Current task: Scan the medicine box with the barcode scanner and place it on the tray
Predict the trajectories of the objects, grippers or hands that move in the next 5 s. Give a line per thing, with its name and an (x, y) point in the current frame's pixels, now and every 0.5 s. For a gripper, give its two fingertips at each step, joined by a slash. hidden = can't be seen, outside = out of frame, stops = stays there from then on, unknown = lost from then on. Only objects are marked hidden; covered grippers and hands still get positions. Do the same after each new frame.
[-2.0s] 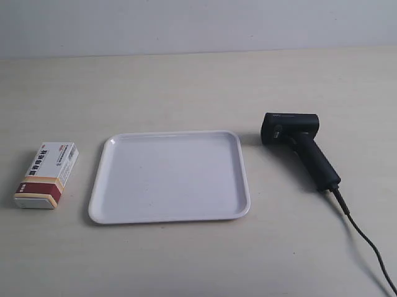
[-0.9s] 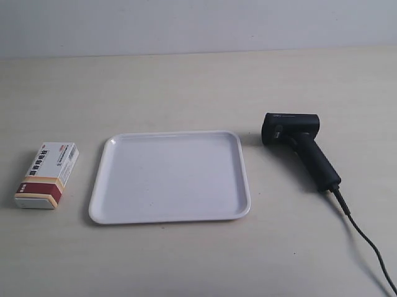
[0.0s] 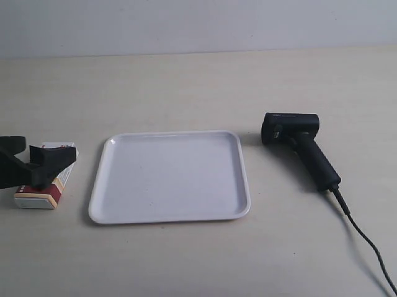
white and red medicine box: (47, 175) (47, 175) (71, 154) (94, 133) (117, 140) (139, 152) (147, 157) (159, 158) (160, 159) (161, 162) (161, 162)
black corded barcode scanner: (301, 147) (301, 147) (301, 147) (301, 147) (304, 138) (308, 128) (312, 129) (314, 131) (309, 149) (309, 153) (310, 153)
robot's left gripper: (24, 142)/(73, 153) (31, 158)/(78, 170) (41, 167)/(77, 179) (81, 122)/(99, 139) (137, 121)/(145, 150) (143, 138)/(149, 166) (151, 143)/(154, 170) (169, 151)/(174, 177) (164, 146)/(173, 173) (160, 141)/(178, 179) (148, 80)/(160, 91)
robot's right gripper: outside outside (395, 134)/(396, 135) (284, 150)/(333, 141) (283, 149)/(319, 139) (292, 130)/(319, 115) (296, 137)/(321, 118) (297, 139)/(324, 125) (292, 154)/(320, 145) (281, 156)/(322, 143) (308, 76)/(359, 60)

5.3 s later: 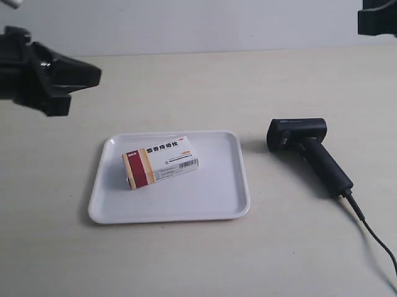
robot's left gripper: (99, 73)/(100, 74) outside outside outside outside outside outside outside stops
robot's right gripper: (365, 2)/outside (375, 4)/(376, 4) outside outside outside outside outside outside outside outside outside

